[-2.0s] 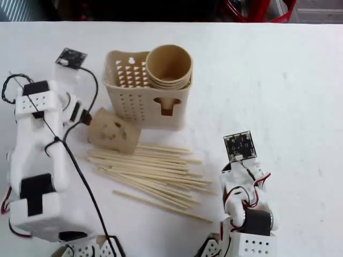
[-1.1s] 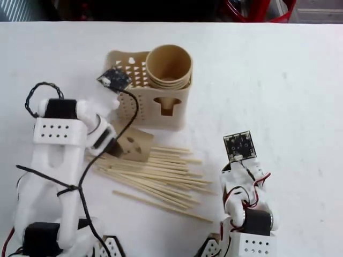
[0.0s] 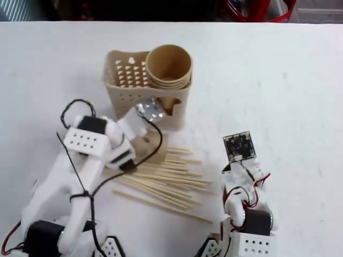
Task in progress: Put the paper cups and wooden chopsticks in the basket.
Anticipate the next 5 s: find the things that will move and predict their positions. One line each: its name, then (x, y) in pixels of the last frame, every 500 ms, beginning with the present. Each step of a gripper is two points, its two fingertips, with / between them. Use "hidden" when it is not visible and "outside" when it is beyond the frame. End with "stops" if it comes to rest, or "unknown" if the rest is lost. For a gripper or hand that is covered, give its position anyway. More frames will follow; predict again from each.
brown paper cup: (144, 146) (158, 148) (142, 88) (134, 38) (154, 38) (159, 42) (162, 48) (169, 55) (176, 63) (178, 68) (177, 70)
beige plastic basket: (147, 90) (147, 90) (147, 90) (147, 90) (147, 90) (147, 90) (150, 92) (153, 94) (157, 96) stops
stack of brown paper cups: (169, 74) (169, 74) (169, 74) (169, 74) (169, 74) (169, 74) (171, 75) (175, 76) (178, 78) stops
left gripper: (134, 168)/(126, 153) (144, 155)/(139, 149) (117, 100)/(111, 98) (102, 48)/(95, 49) (132, 34)/(124, 33) (143, 35)/(135, 33) (148, 40)/(139, 37) (157, 46)/(147, 42) (167, 53)/(156, 48) (152, 66)/(141, 61) (122, 82)/(110, 78)

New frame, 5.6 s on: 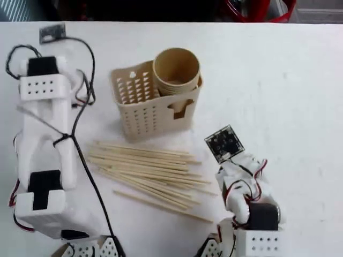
wooden chopstick: (150, 157) (150, 157) (150, 157) (150, 158) (156, 159) (167, 158) (180, 155) (188, 157) (194, 155) (184, 145) (155, 88)
wooden chopstick: (143, 148) (143, 148) (143, 148) (143, 148) (143, 149) (146, 148) (150, 148) (160, 149) (163, 149) stops
wooden chopstick: (145, 151) (145, 151) (145, 151) (145, 151) (147, 152) (152, 151) (158, 150) (168, 151) (171, 151) stops
wooden chopstick: (161, 175) (161, 175) (161, 175) (161, 175) (163, 174) (169, 175) (177, 177) (179, 176) stops
left gripper: (86, 102)/(74, 100) (77, 114)/(68, 112) (76, 112)/(67, 111) stops
right gripper: (222, 171)/(228, 168) (170, 168)/(179, 155) (160, 181)/(171, 161) (159, 181)/(169, 162) (171, 176)/(178, 161) (183, 169)/(189, 158) (196, 162)/(199, 154) (193, 160)/(196, 154) (196, 157)/(199, 153) (188, 151)/(193, 147) (159, 97)/(165, 93)

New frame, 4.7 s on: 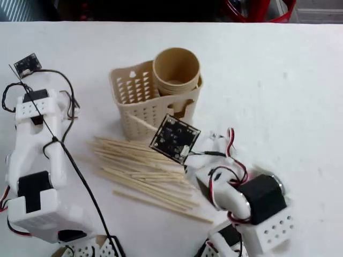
wooden chopstick: (181, 141) (138, 53) (129, 43) (129, 52) (142, 78) (199, 160) (207, 172) (211, 172) (213, 171) (211, 167) (210, 165)
wooden chopstick: (163, 149) (163, 149) (163, 149) (163, 149) (163, 149) (163, 149) (163, 149) (163, 149) (165, 149) (172, 147) (178, 150)
wooden chopstick: (171, 151) (171, 151) (171, 151) (171, 151) (171, 151) (171, 151) (171, 151) (171, 151) (171, 150) (175, 146) (178, 147)
right gripper: (185, 149)/(190, 144) (141, 63)/(148, 60) (133, 54)/(140, 51) (133, 64)/(141, 62) (148, 90)/(155, 88) (202, 167)/(208, 160) (196, 173)/(206, 158) (192, 166)/(199, 150) (184, 157)/(190, 145) (182, 151)/(186, 144) (181, 152)/(185, 147)

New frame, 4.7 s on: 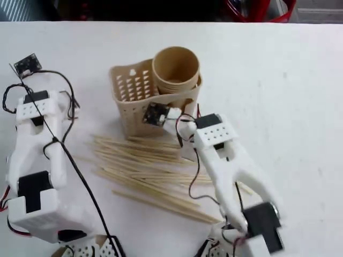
brown paper cup: (176, 72) (176, 72) (176, 72) (176, 72) (176, 72) (176, 72) (177, 75) (179, 79) (175, 70) (176, 73) (176, 73)
stack of brown paper cups: (176, 79) (176, 80) (176, 80) (176, 80) (176, 80) (176, 80) (177, 83) (179, 86) (175, 77) (176, 80) (176, 80)
wooden chopstick: (175, 146) (180, 152) (175, 142) (130, 78) (119, 43) (129, 40) (135, 74) (147, 108) (136, 180) (107, 203) (101, 204)
wooden chopstick: (176, 145) (180, 148) (170, 137) (119, 68) (108, 23) (122, 15) (123, 33) (126, 47) (110, 62) hidden (133, 72)
right gripper: (181, 149)/(184, 143) (182, 155)/(185, 149) (174, 147)/(178, 141) (130, 82)/(141, 75) (96, 15)/(108, 10) (117, 15)/(127, 13) (123, 47)/(132, 46) (131, 62)/(142, 59) (124, 75)/(141, 66) (143, 112)/(159, 101) (162, 172)/(173, 155)

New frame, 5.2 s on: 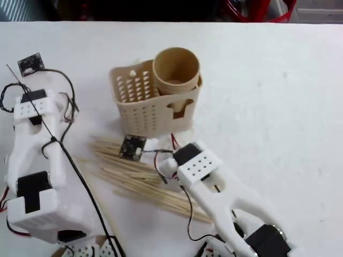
wooden chopstick: (101, 204) (100, 204) (100, 204) (101, 204) (101, 205) (99, 209) (61, 150) (86, 109) (111, 68) (133, 38) (139, 56)
left gripper: (77, 113)/(67, 112) (58, 133)/(43, 132) (70, 178)/(54, 167) (85, 191)/(70, 182) (93, 188)/(79, 184) (90, 187)/(84, 186) (63, 127)/(56, 127) (84, 85)/(77, 84) (105, 43)/(98, 41) (122, 9)/(114, 6) (121, 8)/(106, 6)
right gripper: (161, 179)/(172, 162) (192, 182)/(200, 166) (202, 190)/(209, 173) (204, 189)/(211, 174) (212, 187)/(216, 177) stops

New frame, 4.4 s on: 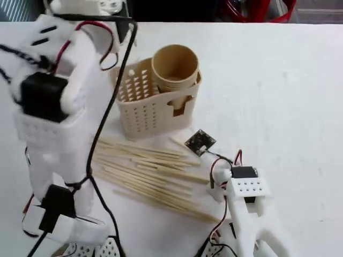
wooden chopstick: (131, 35) (138, 53) (144, 71) (147, 78) stops
wooden chopstick: (183, 175) (183, 175) (183, 175) (182, 174) (181, 173) (177, 173) (174, 169) (174, 169) (174, 172) (148, 95) (122, 19)
left gripper: (122, 10)/(115, 6) (121, 8)/(107, 6) (120, 7)/(100, 6) (103, 47)/(85, 46) (75, 115)/(66, 114) (66, 116)/(58, 115) stops
right gripper: (212, 188)/(216, 177) (212, 188)/(216, 177) (212, 188)/(216, 177) (199, 181)/(205, 169) (179, 169)/(187, 156) (146, 183)/(155, 168) (151, 170)/(158, 160) (152, 170)/(156, 162) (151, 172)/(154, 166) (135, 99)/(141, 94) (120, 25)/(128, 21)

